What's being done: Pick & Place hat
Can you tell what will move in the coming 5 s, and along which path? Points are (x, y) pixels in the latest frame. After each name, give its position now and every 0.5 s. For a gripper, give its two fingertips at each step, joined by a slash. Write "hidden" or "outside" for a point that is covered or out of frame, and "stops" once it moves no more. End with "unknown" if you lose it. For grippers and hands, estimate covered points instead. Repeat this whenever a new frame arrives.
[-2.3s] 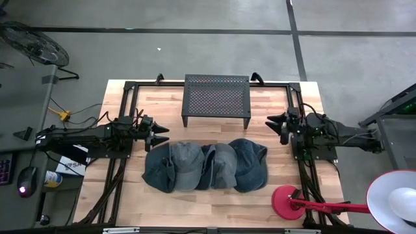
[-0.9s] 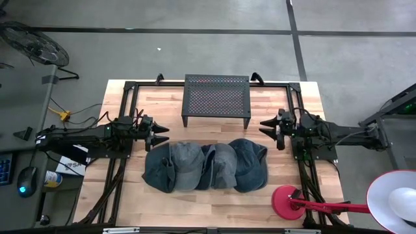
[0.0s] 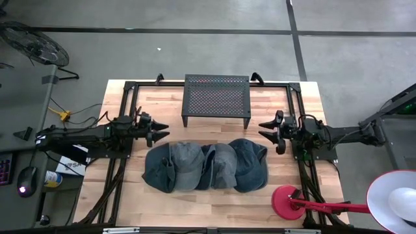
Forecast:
dark teal baseball cap: (159, 168) (159, 168) (159, 168) (159, 168) (159, 168) (159, 168) (159, 168) (159, 168) (158, 161) (160, 148) (168, 137)
robot's left gripper: (169, 127)/(170, 133) (168, 124)/(167, 131) (156, 128)/(158, 136) (160, 145)/(167, 146) (165, 148)/(172, 147) (164, 154)/(171, 152) (167, 155)/(173, 153) (168, 156)/(170, 155) (161, 150)/(162, 150) (158, 136)/(158, 136) (162, 129)/(163, 129)

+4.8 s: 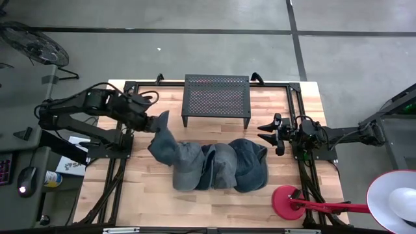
dark teal baseball cap: (164, 140) (173, 133) (184, 122) (203, 99) (222, 93) (236, 83) (239, 81) (239, 82) (238, 85) (240, 102) (237, 116)
robot's left gripper: (159, 130)/(160, 130) (168, 126)/(168, 127) (176, 118)/(176, 118) (195, 103)/(195, 104) (212, 101)/(212, 101) (224, 96)/(225, 96) (228, 95)/(228, 95) (227, 93)/(227, 94) (227, 94)/(228, 97) (211, 94)/(212, 103) (202, 90)/(204, 99)
robot's right gripper: (258, 135)/(257, 128) (258, 134)/(258, 128) (259, 130)/(258, 126) (265, 118)/(263, 116) (265, 115)/(262, 113) (263, 106)/(258, 105) (260, 95)/(255, 93) (261, 91)/(258, 89) (260, 91)/(260, 91) (256, 95)/(256, 95) (248, 103)/(248, 103)

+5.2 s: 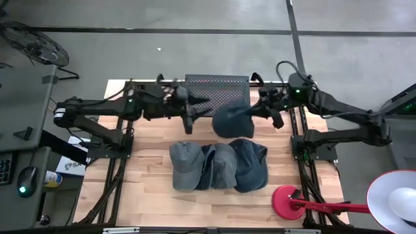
dark teal baseball cap: (233, 120) (232, 139) (230, 141) (233, 142) (233, 142) (230, 138) (229, 135) (227, 133) (226, 130) (224, 128) (223, 126)
robot's left gripper: (211, 99)/(213, 107) (218, 105)/(216, 111) (222, 117)/(219, 122) (220, 121)/(217, 126) (222, 118)/(219, 123) (226, 124)/(222, 130) (226, 119)/(224, 127) (226, 115)/(225, 124) (227, 116)/(226, 125) (229, 116)/(228, 125) (228, 120)/(228, 120)
robot's right gripper: (244, 114)/(244, 114) (242, 134)/(242, 133) (241, 132)/(241, 131) (245, 136)/(245, 136) (240, 135)/(240, 135) (235, 131)/(235, 131) (230, 123)/(230, 123) (230, 122)/(230, 122) stops

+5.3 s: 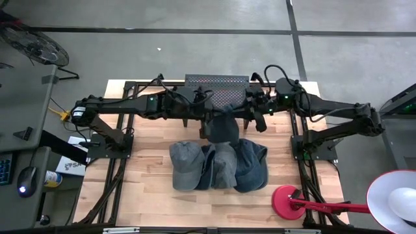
dark teal baseball cap: (222, 125) (211, 109) (201, 94) (200, 93) (201, 92) (204, 92) (208, 95) (199, 93) (197, 92) (200, 92) (202, 92)
robot's left gripper: (225, 111)/(225, 111) (209, 85)/(209, 85) (196, 74)/(196, 74) (198, 76)/(198, 76) (199, 77)/(199, 77) (205, 74)/(205, 74) (213, 82)/(213, 82) (201, 77)/(201, 77) (200, 76)/(200, 76) (202, 76)/(203, 76) (203, 78)/(206, 77)
robot's right gripper: (230, 113)/(230, 112) (238, 97)/(239, 91) (240, 95)/(243, 90) (244, 93)/(249, 89) (246, 95)/(251, 90) stops

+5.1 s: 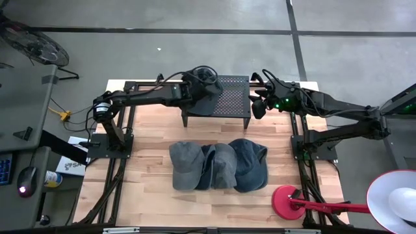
gray baseball cap: (187, 165) (187, 165) (187, 165) (187, 165) (187, 165) (187, 165) (187, 165) (186, 166) (187, 159) (192, 148) (198, 136)
robot's left gripper: (202, 78)/(206, 77) (202, 79)/(210, 79) (201, 76)/(209, 77) (194, 86)/(201, 90) (181, 122)/(188, 125) (180, 154)/(187, 156) (177, 155)/(184, 157) (177, 158)/(188, 161) (178, 161)/(183, 161) (185, 154)/(185, 154) (196, 135)/(196, 135)
robot's right gripper: (248, 97)/(253, 92) (248, 97)/(253, 92) (248, 98)/(253, 93) (248, 105)/(253, 100) (248, 110)/(252, 105) (248, 110)/(252, 105) (248, 111)/(252, 105) (249, 111)/(253, 105) (249, 112)/(253, 106) (249, 112)/(253, 106) (240, 111)/(242, 106)

